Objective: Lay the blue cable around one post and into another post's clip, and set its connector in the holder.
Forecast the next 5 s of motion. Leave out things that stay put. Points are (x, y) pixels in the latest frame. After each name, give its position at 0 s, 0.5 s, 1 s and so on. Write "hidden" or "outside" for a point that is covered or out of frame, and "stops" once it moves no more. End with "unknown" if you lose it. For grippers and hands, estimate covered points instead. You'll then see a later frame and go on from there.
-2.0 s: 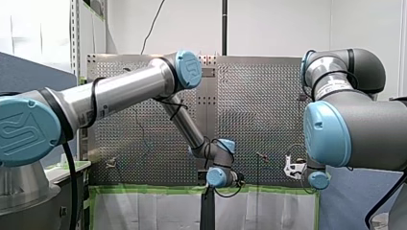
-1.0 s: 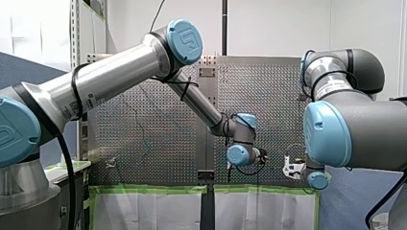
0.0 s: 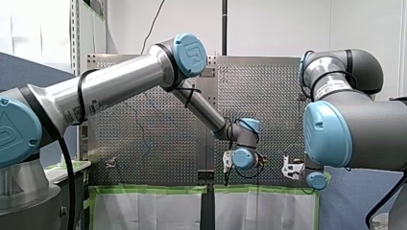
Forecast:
robot's left gripper: (256, 160) (253, 161) (253, 161) (253, 161) (252, 161) (249, 166) (249, 176) (245, 175) (242, 175) (240, 171) (234, 177)
robot's right gripper: (298, 165) (298, 165) (297, 165) (297, 165) (297, 166) (297, 166) (296, 166) (295, 166) (296, 171) (295, 173) (293, 175)

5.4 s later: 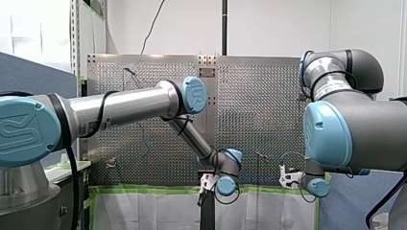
robot's left gripper: (227, 186) (232, 179) (234, 174) (231, 174) (231, 171) (233, 174) (232, 173) (231, 171) (231, 169) (234, 169) (244, 169)

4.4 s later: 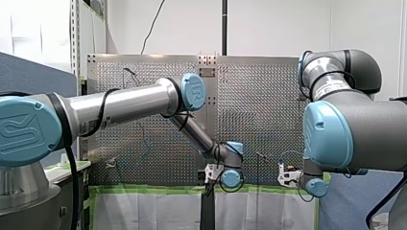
robot's left gripper: (231, 171) (243, 167) (241, 174) (235, 182) (231, 187) (235, 175) (236, 168) (237, 174) (237, 176) (233, 180) (230, 181)

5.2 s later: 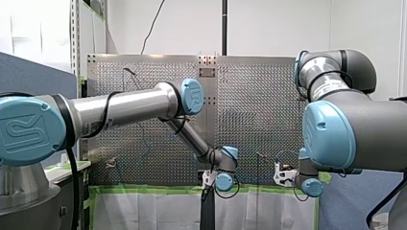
robot's left gripper: (230, 180) (228, 177) (230, 176) (231, 177) (232, 178) (235, 177) (243, 173) (248, 173) (255, 162) (253, 162) (251, 161)
robot's right gripper: (287, 171) (286, 171) (286, 171) (285, 171) (285, 171) (288, 171) (293, 170) (298, 169) (298, 167) (298, 160) (296, 161)

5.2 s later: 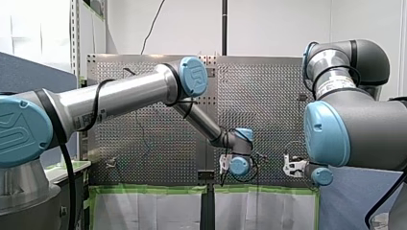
robot's left gripper: (250, 162) (249, 160) (251, 159) (250, 155) (249, 155) (247, 159) (245, 159) (247, 160) (249, 160) (258, 161) (264, 156)

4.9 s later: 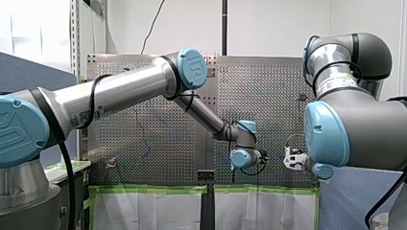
robot's left gripper: (264, 156) (262, 158) (260, 159) (258, 162) (257, 163) (257, 163) (258, 159) (255, 144) (241, 128) (227, 115) (223, 107)

